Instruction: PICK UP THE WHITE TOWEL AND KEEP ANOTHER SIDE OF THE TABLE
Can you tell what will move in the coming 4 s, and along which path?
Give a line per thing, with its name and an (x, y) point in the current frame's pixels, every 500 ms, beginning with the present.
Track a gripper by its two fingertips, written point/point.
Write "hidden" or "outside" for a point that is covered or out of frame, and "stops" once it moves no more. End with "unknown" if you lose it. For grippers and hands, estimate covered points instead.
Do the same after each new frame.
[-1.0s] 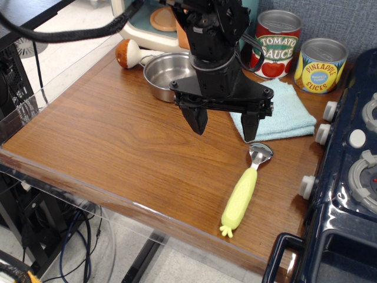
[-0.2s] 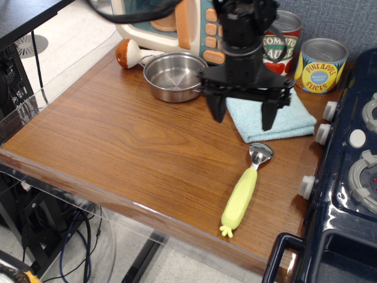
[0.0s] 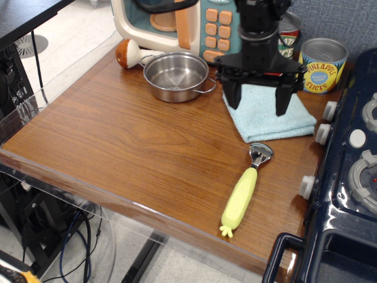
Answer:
light blue folded towel: (268, 111) (268, 111) (268, 111) (250, 116) (220, 124) (182, 139) (168, 180) (168, 185) (168, 179)
black robot gripper: (234, 108)/(280, 115) (247, 102)/(290, 110) (246, 116)/(285, 125) (228, 121)/(267, 129) (199, 129)/(238, 136) (161, 147)/(203, 152) (142, 190)/(188, 203) (140, 188)/(188, 202) (141, 158)/(191, 165)

